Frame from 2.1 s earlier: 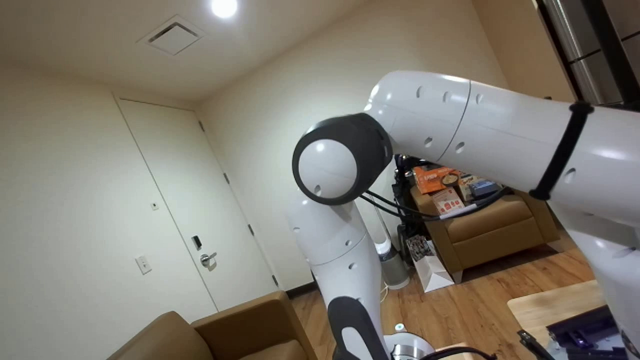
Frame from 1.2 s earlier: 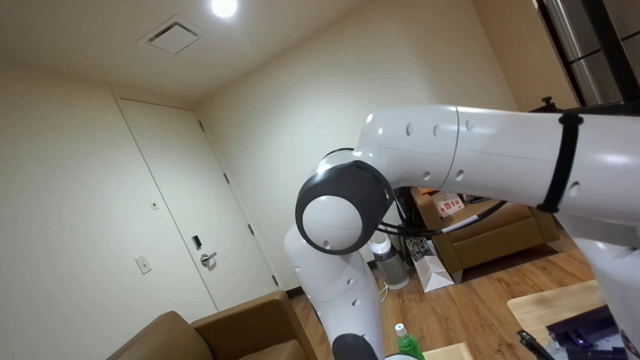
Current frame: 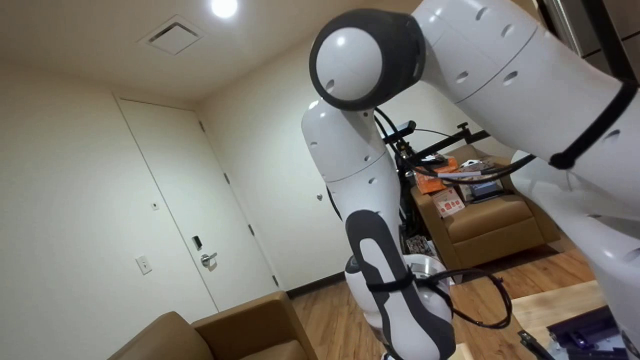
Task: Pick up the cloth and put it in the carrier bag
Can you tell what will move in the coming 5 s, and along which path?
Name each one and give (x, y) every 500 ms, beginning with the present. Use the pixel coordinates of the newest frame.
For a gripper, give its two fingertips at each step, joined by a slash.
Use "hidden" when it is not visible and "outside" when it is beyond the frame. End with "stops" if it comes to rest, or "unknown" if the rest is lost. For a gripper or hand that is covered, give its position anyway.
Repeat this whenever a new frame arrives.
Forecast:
plaid cloth: hidden hidden hidden (347, 328) (324, 324) (303, 320) (300, 321) (290, 326) (288, 319) (269, 316) (180, 321)
gripper: outside outside (387, 334)/(387, 339) (351, 294)/(350, 298) (340, 293)/(339, 297) (305, 289)/(304, 293) (303, 290)/(303, 294) (294, 304)/(293, 308) (291, 295)/(291, 298) (277, 289)/(277, 292) (202, 296)/(200, 300)

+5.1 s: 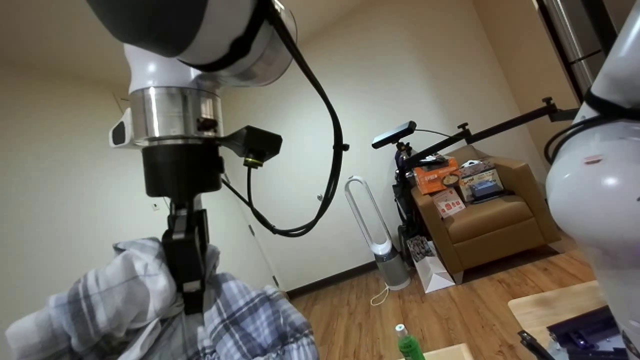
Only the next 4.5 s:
plaid cloth: (168, 322) (158, 344) hidden hidden hidden hidden hidden hidden hidden hidden
gripper: (199, 303)/(198, 307) (202, 336)/(200, 342) outside outside outside outside outside outside outside (318, 355)/outside

